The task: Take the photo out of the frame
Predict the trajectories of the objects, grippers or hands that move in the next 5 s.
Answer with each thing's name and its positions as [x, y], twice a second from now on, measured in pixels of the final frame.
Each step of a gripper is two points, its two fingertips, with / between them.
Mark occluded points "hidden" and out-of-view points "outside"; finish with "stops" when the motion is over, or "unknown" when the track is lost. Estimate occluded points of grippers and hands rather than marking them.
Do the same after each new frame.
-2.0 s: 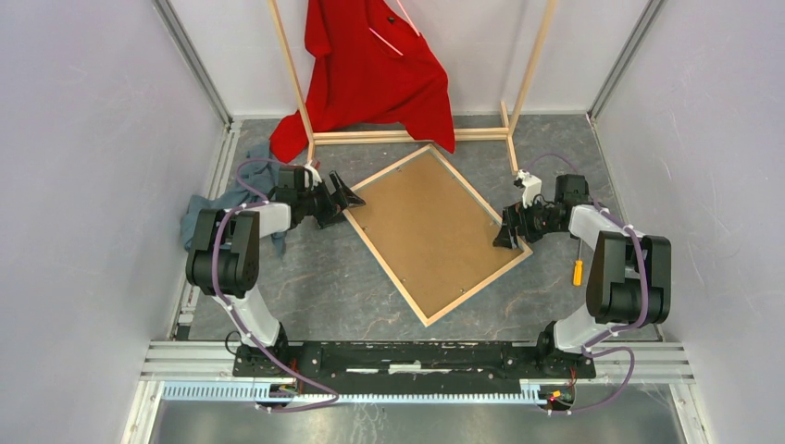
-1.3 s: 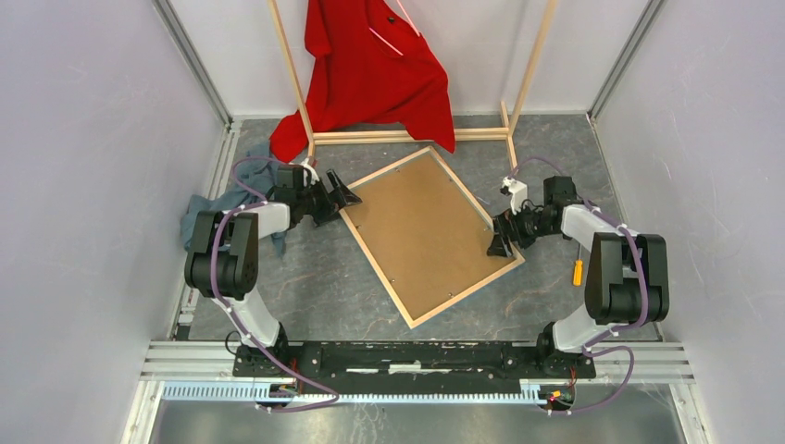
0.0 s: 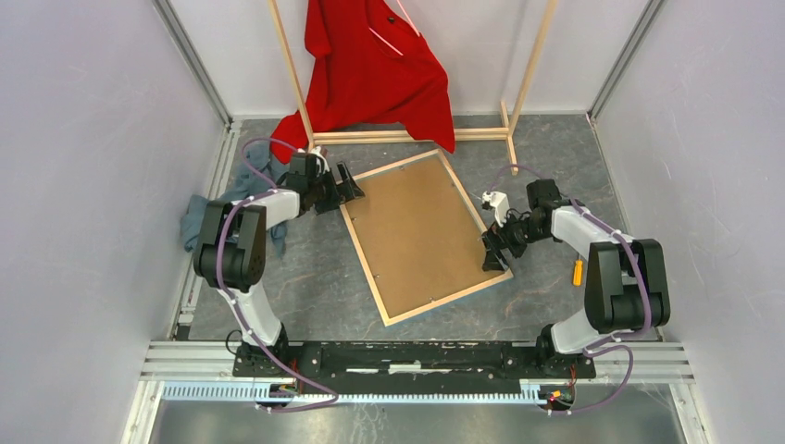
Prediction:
robot's left gripper: [340, 205]/[363, 195] [346, 196]/[370, 187] [355, 189]/[379, 181] [357, 187]/[382, 180] [360, 186]/[384, 178] [360, 185]/[385, 178] [364, 182]/[389, 175] [353, 174]/[379, 170] [329, 190]/[356, 200] [323, 200]/[350, 214] [323, 199]/[350, 213]
robot's right gripper: [482, 267]/[496, 247] [482, 274]/[493, 252] [483, 278]/[494, 256] [484, 280]/[494, 258] [485, 280]/[494, 257] [485, 279]/[494, 256] [486, 275]/[495, 252] [510, 252]/[529, 228] [565, 269]/[598, 252] [568, 285]/[601, 270] [568, 286]/[595, 275]

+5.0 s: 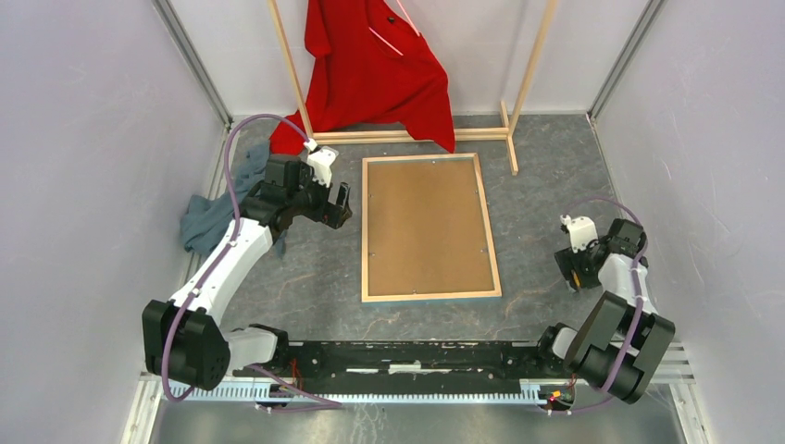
orange-handled screwdriver: [579, 262] [579, 262] [536, 238] [493, 213] [445, 239] [446, 236] [445, 235] [445, 240] [446, 238] [445, 198] [457, 190]
robot's left gripper: [323, 199]/[350, 213] [323, 200]/[350, 214] [324, 201]/[351, 214] [336, 197]/[358, 216] [399, 214]/[408, 241] [416, 225]/[420, 246] [420, 232]/[425, 253] [423, 240]/[425, 249] [425, 245]/[425, 245] [422, 216]/[422, 216] [426, 203]/[426, 203]
robot's right gripper: [568, 285]/[594, 276] [571, 281]/[582, 277] [577, 276]/[581, 274] [527, 218]/[529, 214] [470, 250]/[470, 245] [469, 246]/[470, 241] [468, 245]/[469, 240] [467, 249]/[468, 245] [467, 259]/[470, 239] [466, 237]/[475, 203] [464, 204]/[469, 176]

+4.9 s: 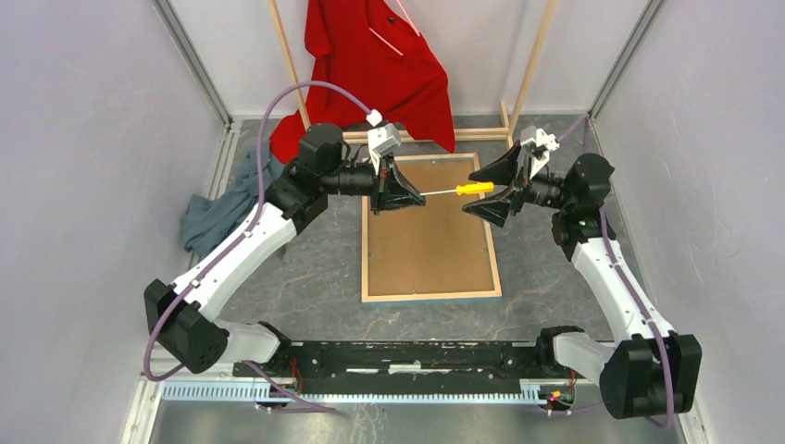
orange-handled screwdriver: [456, 190] [459, 186] [462, 184] [463, 190] [464, 193] [463, 198] [462, 203] [472, 204] [492, 202] [498, 204] [499, 207]
robot's left gripper: [425, 200]/[425, 200] [431, 197]/[431, 197] [432, 196]/[432, 196] [433, 200]/[433, 200] [434, 202]/[434, 202] [434, 203]/[434, 203] [408, 175]/[417, 191] [338, 183]/[362, 205] [320, 229]/[345, 249] [316, 224]/[342, 242] [325, 196]/[353, 210]
robot's right gripper: [464, 206]/[470, 176] [463, 194]/[466, 168] [456, 195]/[459, 173] [454, 198]/[457, 183] [455, 197]/[457, 187] [455, 196]/[456, 192] [453, 206]/[454, 201] [471, 201]/[473, 197] [489, 199]/[493, 195] [495, 203]/[499, 199] [495, 206]/[499, 202]

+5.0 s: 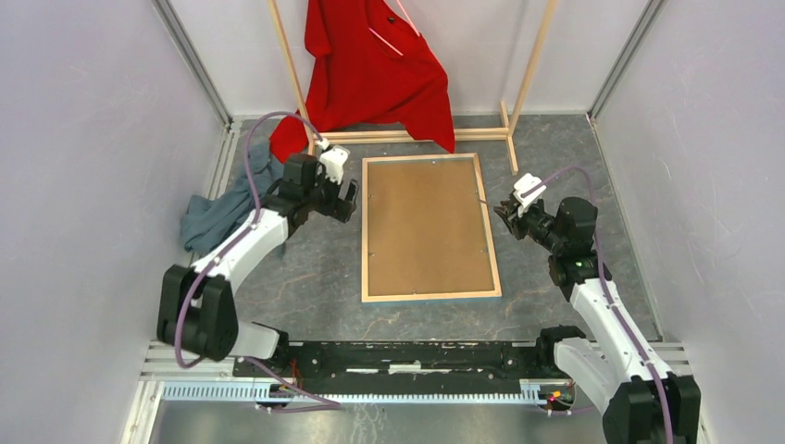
robot's left gripper: [327, 193]/[354, 206] [347, 179]/[372, 189] [350, 184]/[376, 189] [359, 189]/[377, 187] [363, 188]/[372, 186] [366, 188]/[369, 187] stops
robot's right gripper: [496, 206]/[500, 203] [495, 215]/[498, 212] [496, 211]/[500, 208] [487, 191]/[491, 188] [490, 197]/[494, 194] [492, 200]/[496, 197] [483, 201]/[487, 198] [485, 188]/[489, 185] [484, 195]/[487, 192] stops

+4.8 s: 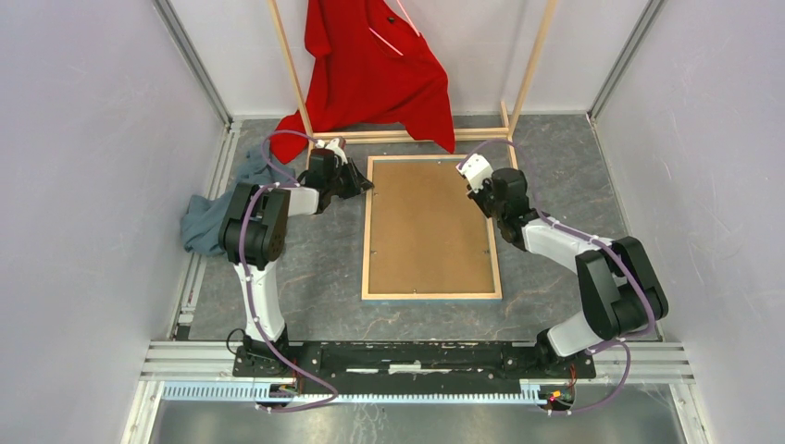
robot's right gripper: [484, 194]/[488, 191] [484, 195]/[488, 192] [485, 194]/[489, 192] [484, 192]/[488, 189] [483, 188]/[487, 185] [480, 185]/[484, 182] [479, 180]/[483, 178] [480, 182]/[483, 179] [478, 178]/[481, 175] [480, 180]/[483, 177] [481, 186]/[484, 183]

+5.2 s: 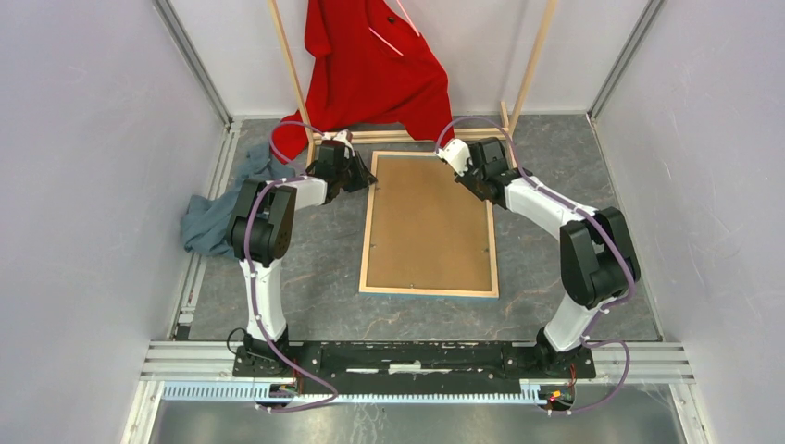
robot's left gripper: [371, 182]/[374, 180] [358, 189]/[377, 184] [387, 188]/[405, 210] [419, 267]/[419, 301] [414, 286]/[414, 295] stops

